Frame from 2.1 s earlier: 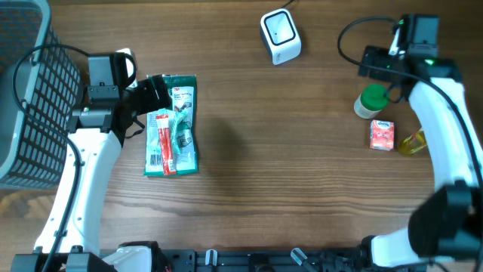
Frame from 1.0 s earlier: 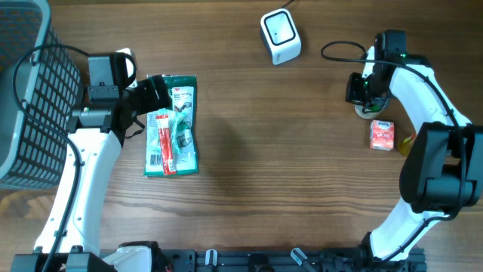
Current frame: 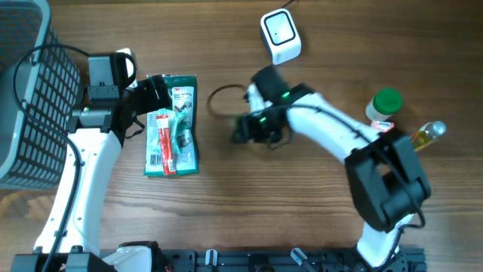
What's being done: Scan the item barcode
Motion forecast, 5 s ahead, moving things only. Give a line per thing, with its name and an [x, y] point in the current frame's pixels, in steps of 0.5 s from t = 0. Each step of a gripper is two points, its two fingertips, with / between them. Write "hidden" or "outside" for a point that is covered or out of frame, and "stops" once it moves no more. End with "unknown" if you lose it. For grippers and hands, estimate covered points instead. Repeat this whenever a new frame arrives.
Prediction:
red stick sachet: [166, 144] [166, 144] [166, 144] [166, 144] [165, 144] [165, 144] [177, 142] [194, 141] [218, 141] [232, 141] [232, 141]
robot's left gripper: [126, 97]/[164, 87] [131, 98]/[168, 89] [148, 127]/[161, 122] [151, 132]/[172, 125] [158, 127]/[167, 125] [162, 126]/[162, 126] [170, 121]/[170, 121] [183, 121]/[183, 121] [221, 121]/[221, 121] [209, 118]/[238, 113] [130, 99]/[162, 82]
robot's right gripper: [235, 139]/[254, 138] [203, 159]/[235, 155] [235, 140]/[267, 143] [235, 139]/[267, 141] [236, 138]/[268, 140] [236, 138]/[268, 140] [229, 139]/[254, 141] [214, 160]/[227, 156] [272, 145]/[297, 150] [278, 141]/[295, 144] [226, 159]/[226, 159]

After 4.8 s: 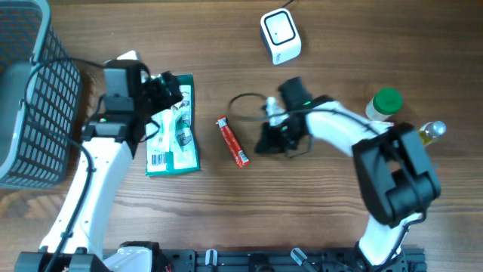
red stick sachet: [232, 141] [232, 141] [239, 134] [243, 130] [244, 131] [244, 131] [245, 132] [247, 132] stops
robot's left gripper: [142, 96]/[176, 81] [130, 99]/[162, 82] stops
robot's right gripper: [256, 150]/[256, 150] [227, 163]/[227, 163] [258, 122]/[263, 123] [232, 116]/[235, 117] [222, 148]/[222, 148] [229, 134]/[229, 134] [244, 151]/[245, 151] [250, 142]/[251, 142] [252, 146]/[254, 146] [242, 110]/[242, 110] [240, 119]/[243, 119]

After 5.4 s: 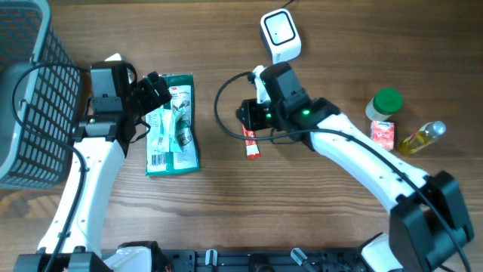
red stick sachet: [250, 131] [249, 130] [248, 128] [247, 126] [246, 126] [248, 127] [241, 112] [245, 147] [266, 90] [278, 33] [292, 26]
robot's right gripper: [239, 114]/[249, 112] [243, 150]/[252, 148] [246, 150]/[256, 147] [252, 137]/[263, 130] [251, 143]/[259, 139] [255, 142]/[255, 142] [251, 124]/[251, 124] [272, 171]/[272, 171] [275, 119]/[276, 118] [301, 47]/[301, 47] [314, 41]/[314, 41]

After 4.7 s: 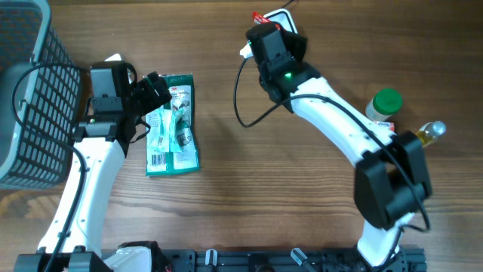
red stick sachet: [278, 29] [301, 25] [302, 32] [297, 42] [313, 70] [342, 108] [338, 131] [345, 128] [352, 125] stops
robot's right gripper: [296, 39]/[296, 39] [319, 37]/[319, 37] [317, 43]/[317, 43] [304, 60]/[304, 59] [317, 53]/[317, 52] [348, 125]/[348, 125] [335, 131]/[345, 130] [332, 135]/[335, 135] [335, 130]/[337, 130] [319, 116]/[322, 117] [264, 126]/[289, 139]

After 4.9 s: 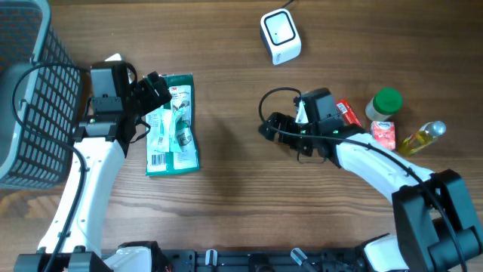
small mint-green packet: [168, 130] [168, 130] [168, 130] [168, 127] [168, 127] [168, 127] [170, 128] [168, 126] [168, 126] [176, 112] [208, 115]
robot's left gripper: [130, 99]/[162, 82] [144, 105]/[167, 95] [161, 134]/[166, 133] [161, 128]/[166, 127] [167, 121]/[172, 121] [164, 122]/[169, 122] [163, 127]/[175, 127] [153, 118]/[178, 118] [158, 127]/[173, 125] [166, 105]/[167, 105] [225, 129]/[226, 129]
robot's right gripper: [261, 128]/[286, 139] [278, 127]/[306, 142] [279, 127]/[306, 142] [279, 127]/[306, 142] [279, 127]/[306, 142] [279, 127]/[306, 142] [279, 127]/[306, 142] [279, 127]/[306, 142] [279, 127]/[306, 142] [278, 125]/[306, 141] [276, 131]/[303, 147]

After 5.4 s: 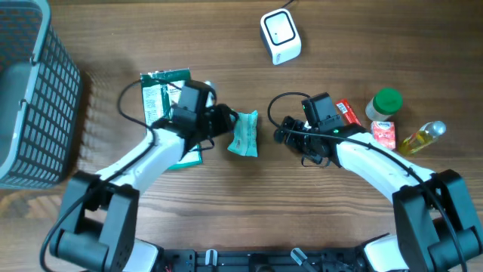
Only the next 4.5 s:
robot's left gripper: [226, 120]/[236, 116] [238, 113]/[238, 113] [233, 125]/[233, 125] [247, 116]/[248, 116] [242, 120]/[244, 120] [240, 119]/[242, 119] [227, 111]/[229, 111] [232, 123]/[234, 123] stops
robot's right gripper: [276, 134]/[300, 148] [263, 133]/[263, 133] [250, 141]/[250, 141] [248, 140]/[248, 140] [247, 137]/[247, 137] [244, 147]/[244, 147] [243, 151]/[243, 151] [243, 151]/[243, 151] [248, 131]/[249, 131] [248, 144]/[248, 144]

